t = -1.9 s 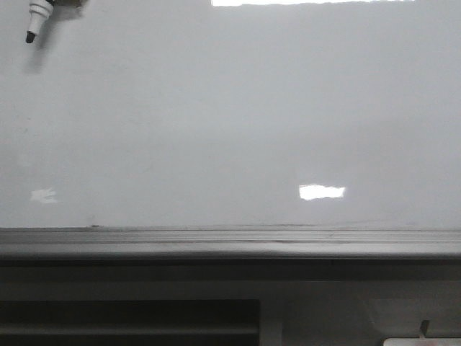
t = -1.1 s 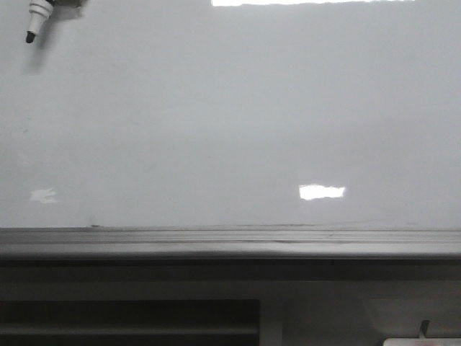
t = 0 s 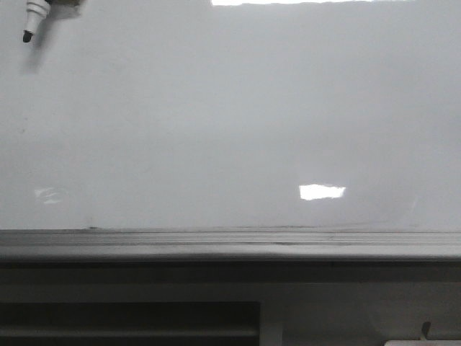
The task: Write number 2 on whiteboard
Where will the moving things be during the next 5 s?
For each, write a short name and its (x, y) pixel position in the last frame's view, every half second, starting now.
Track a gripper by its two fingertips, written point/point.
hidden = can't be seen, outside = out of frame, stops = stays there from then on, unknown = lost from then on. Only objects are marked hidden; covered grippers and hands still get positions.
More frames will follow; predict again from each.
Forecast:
white marker with taped red magnet: (46, 12) (46, 12) (46, 12) (46, 12) (45, 13) (108, 20) (171, 26) (210, 31) (207, 33) (183, 8) hidden

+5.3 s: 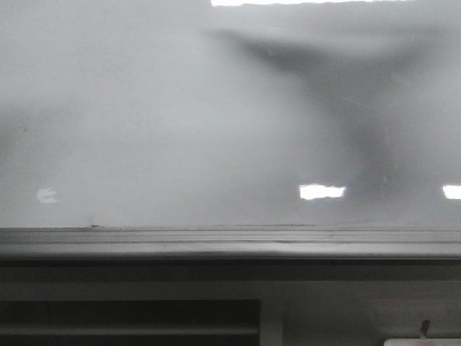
white marker with taped red magnet: hidden hidden hidden (353, 4) (324, 83) (361, 95) (397, 40) (349, 10) (247, 7) (215, 8) (191, 6)
right gripper: outside outside outside outside (341, 58)/(357, 72) (380, 70)/(397, 84) outside outside outside outside outside

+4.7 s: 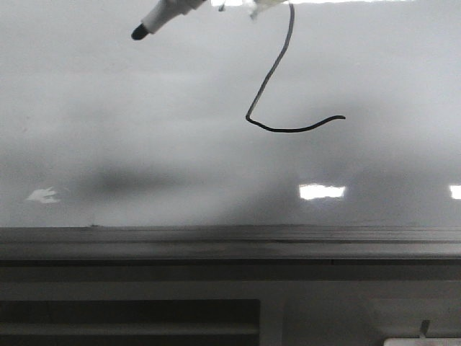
white marker with taped red magnet: (191, 6) (191, 6) hidden hidden hidden (94, 32) (96, 35) stops
left gripper: outside outside outside outside outside (107, 17)/(78, 27) (117, 7)/(67, 23) outside outside outside outside

